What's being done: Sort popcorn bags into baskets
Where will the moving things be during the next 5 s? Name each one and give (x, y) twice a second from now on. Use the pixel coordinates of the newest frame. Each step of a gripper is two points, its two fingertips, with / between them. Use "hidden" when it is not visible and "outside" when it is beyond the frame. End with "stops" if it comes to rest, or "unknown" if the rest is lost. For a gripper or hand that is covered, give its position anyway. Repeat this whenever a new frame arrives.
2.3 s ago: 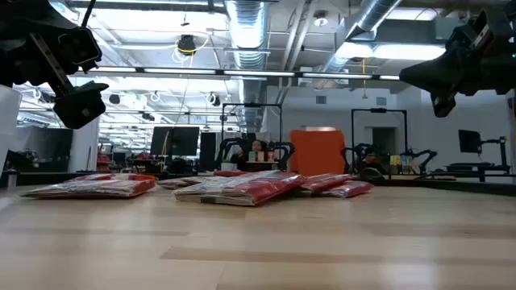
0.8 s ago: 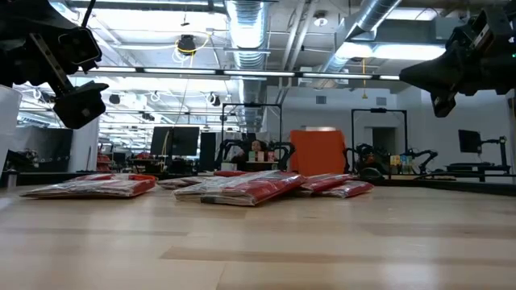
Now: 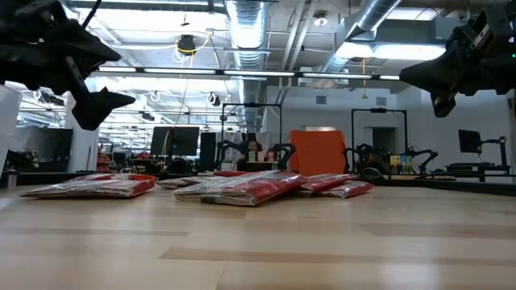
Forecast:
robot's left gripper: (135, 98)/(121, 58) (143, 104)/(142, 73) (146, 86)/(146, 50) (142, 54)/(135, 17) (142, 64)/(137, 29) (149, 85)/(171, 62) (123, 132)/(148, 134) (103, 149)/(128, 153) (107, 149)/(131, 152) (129, 150)/(134, 151) (152, 120)/(152, 120)
robot's right gripper: (402, 77)/(400, 82) (401, 79)/(399, 83) (397, 81)/(396, 85) (397, 74)/(396, 80) (396, 72)/(395, 78) (397, 61)/(396, 67) (396, 70)/(395, 78) (396, 68)/(395, 81) (396, 71)/(396, 84) (395, 78)/(396, 90) (380, 51)/(380, 52)

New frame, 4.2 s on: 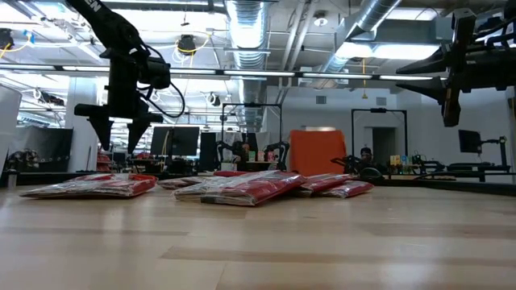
red popcorn bag: (111, 180) (111, 180) (111, 180) (111, 180) (111, 180) (111, 180) (111, 180) (111, 180) (135, 180) (147, 180) (147, 180)
robot's left gripper: (110, 150)/(131, 152) (138, 148)/(139, 148) (151, 86)/(151, 86) (132, 52)/(132, 52) (128, 55)/(128, 55) (99, 86)/(99, 86) (126, 132)/(126, 132) (108, 172)/(108, 172) (143, 186)/(143, 186) (196, 139)/(196, 139) (121, 151)/(142, 147)
robot's right gripper: (396, 72)/(396, 85) (396, 72)/(396, 80) (342, 52)/(342, 52) (200, 62)/(200, 63) (141, 107)/(142, 108) (149, 138)/(149, 139) (242, 20)/(242, 20) outside outside outside outside

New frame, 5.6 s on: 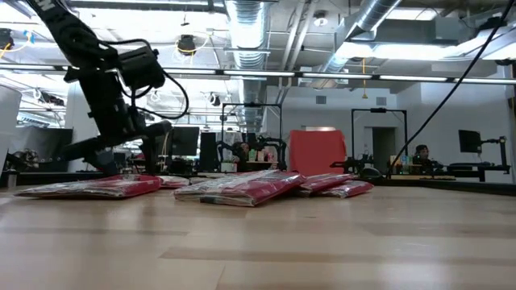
red popcorn bag: (147, 180) (156, 181) (164, 176) (156, 135) (96, 51) hidden hidden hidden hidden hidden hidden
translucent plastic basket: (6, 137) (6, 137) (6, 137) (6, 137) (6, 137) (6, 137) (6, 137) (12, 144) (22, 155) stops
robot's left gripper: (126, 186)/(156, 178) (148, 198)/(166, 192) (166, 187)/(167, 186) (164, 124)/(165, 124) (112, 39)/(112, 39) outside outside outside outside outside outside
robot's right gripper: outside (315, 5)/(323, 9) outside/(317, 2) outside outside outside outside outside outside outside outside

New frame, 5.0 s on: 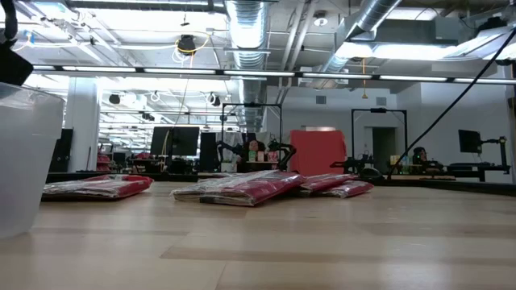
red popcorn bag: (276, 177) (276, 177) (276, 177) (276, 177) (276, 177) (276, 177) (276, 177) (276, 177) (286, 173) (275, 125) (253, 93)
red popcorn bag: (252, 189) (252, 189) (252, 189) (252, 189) (252, 189) (252, 189) (252, 189) (252, 189) (250, 190) (242, 193) (238, 196)
red popcorn bag: (221, 185) (221, 185) (221, 185) (221, 185) (221, 185) (221, 185) (221, 185) (221, 185) (218, 185) (209, 188) (206, 190)
red popcorn bag: (318, 183) (318, 183) (318, 183) (318, 183) (318, 183) (318, 183) (318, 183) (318, 183) (319, 181) (316, 169) (327, 187)
robot's left gripper: outside outside outside (108, 70)/(137, 41) (110, 82)/(142, 54) (115, 83)/(147, 57) (117, 87)/(149, 62) (118, 88)/(150, 64) (120, 87)/(151, 64) (146, 85)/(172, 62) (177, 88)/(196, 60)
robot's right gripper: outside outside outside (302, 30)/(308, 40) (288, 116)/(296, 123) (305, 162)/(314, 168) (305, 174)/(313, 178) (304, 184)/(311, 187) (303, 182)/(303, 182) (289, 117)/(290, 117) (287, 94)/(287, 94)

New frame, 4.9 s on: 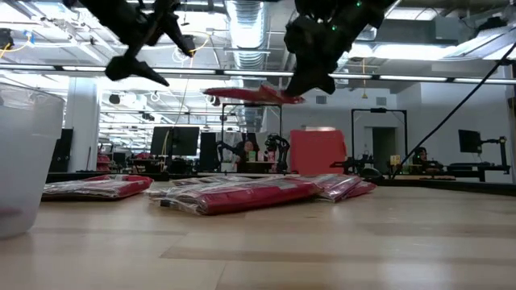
red popcorn bag: (254, 95) (248, 86) (230, 86) (213, 86) (148, 80) (50, 72) (8, 82) hidden hidden hidden hidden
robot's left gripper: (172, 83)/(192, 56) (205, 96)/(223, 64) (223, 97)/(235, 73) (228, 81)/(230, 77) (97, 28)/(98, 26) outside outside outside outside outside (68, 82)/(53, 60)
robot's right gripper: (287, 96)/(287, 96) (285, 90)/(285, 90) (284, 90)/(284, 90) (286, 89)/(286, 91) (299, 72)/(302, 80) (294, 78)/(297, 85) (295, 79)/(298, 86) (295, 80)/(299, 88) (296, 81)/(299, 88) (297, 85)/(301, 92) (300, 90)/(304, 97)

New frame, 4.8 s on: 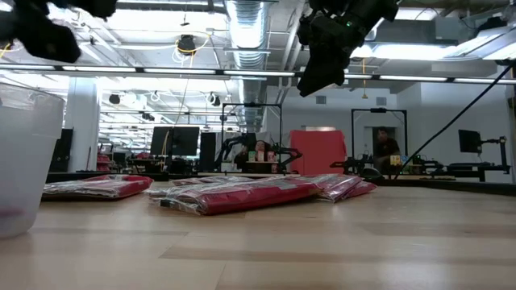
red popcorn bag: (82, 188) (82, 188) (82, 188) (84, 187) (89, 184) (119, 176) (112, 180) (104, 184) (97, 188) stops
robot's left gripper: outside (121, 112)/(125, 100) (120, 150)/(120, 144) (116, 182)/(111, 177) (105, 191)/(104, 191) (124, 163)/(124, 163) (143, 92)/(143, 92) (137, 54)/(137, 54) (148, 48)/(147, 47) (96, 123)/(112, 114) (90, 177)/(123, 168)
robot's right gripper: (299, 89)/(302, 96) (302, 90)/(307, 100) (299, 97)/(305, 108) (299, 111)/(304, 121) (294, 109)/(301, 119) (296, 112)/(302, 121) (298, 114)/(302, 121) (291, 106)/(294, 115) (268, 87)/(270, 101) (269, 119)/(275, 136) (267, 120)/(272, 136)

